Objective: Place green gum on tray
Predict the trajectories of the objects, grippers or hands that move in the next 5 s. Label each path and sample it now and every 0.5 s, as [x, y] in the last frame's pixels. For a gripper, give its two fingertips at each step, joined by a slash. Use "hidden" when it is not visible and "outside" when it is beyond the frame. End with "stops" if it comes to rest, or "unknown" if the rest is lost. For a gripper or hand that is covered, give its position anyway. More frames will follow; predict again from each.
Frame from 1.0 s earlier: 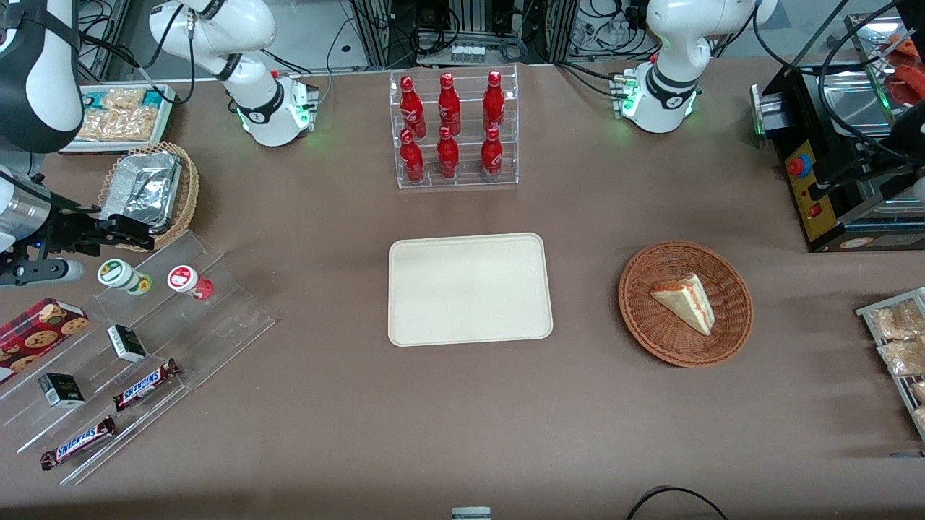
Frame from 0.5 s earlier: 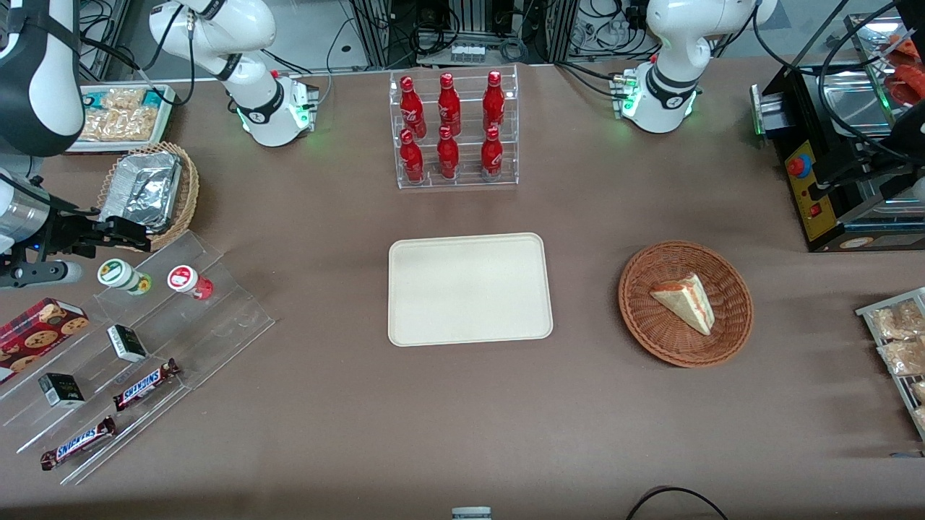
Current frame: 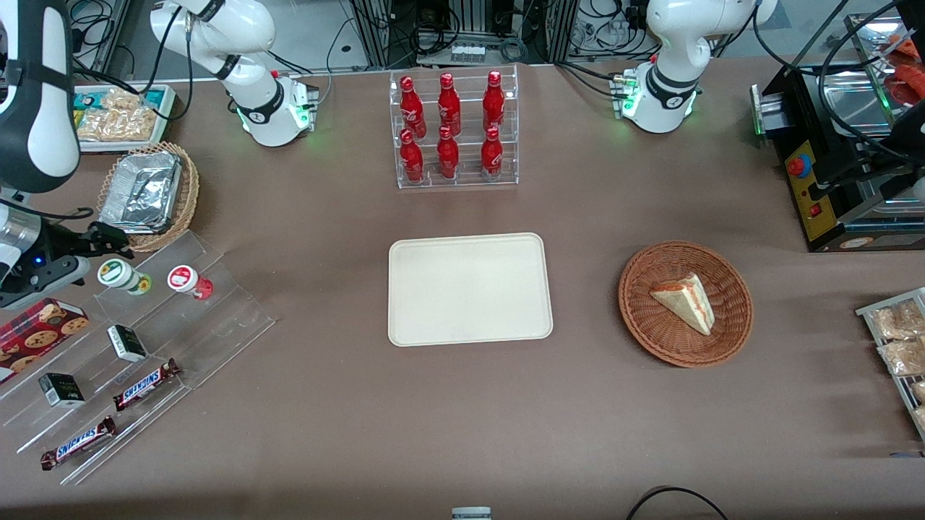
green gum bottle with white lid: [124, 276] [124, 276] [124, 276] [145, 279] [187, 285] [229, 291] hidden hidden hidden hidden hidden
gripper: [85, 280]/[131, 257] [83, 291]/[122, 260] [94, 292]/[131, 262] [108, 289]/[132, 269] [106, 294]/[130, 275] [188, 300]/[214, 282] [305, 292]/[331, 281] [392, 282]/[418, 277] [434, 275]/[458, 274] [453, 277]/[477, 277] [446, 279]/[484, 278]

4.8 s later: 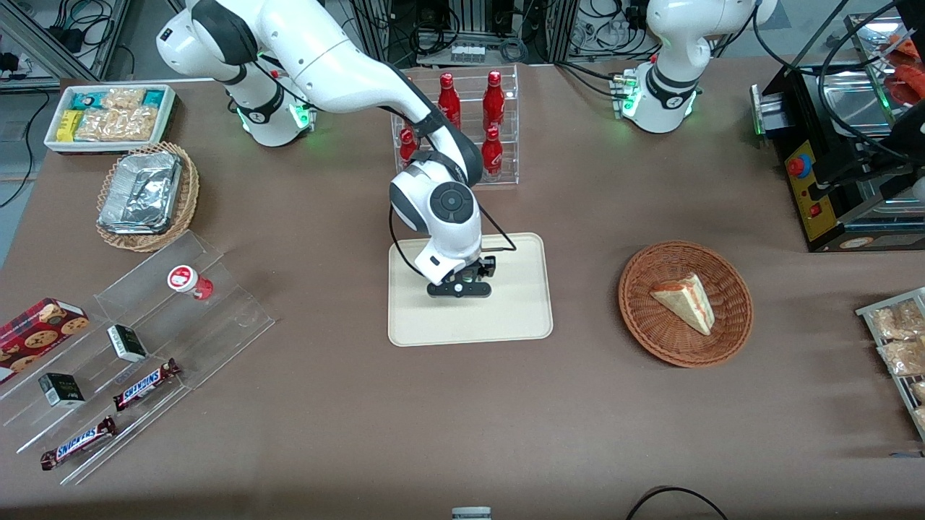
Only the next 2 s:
gripper: [451, 279]/[479, 279] [447, 281]/[484, 279] [422, 282]/[463, 275] [329, 300]/[374, 285] [213, 308]/[261, 293]

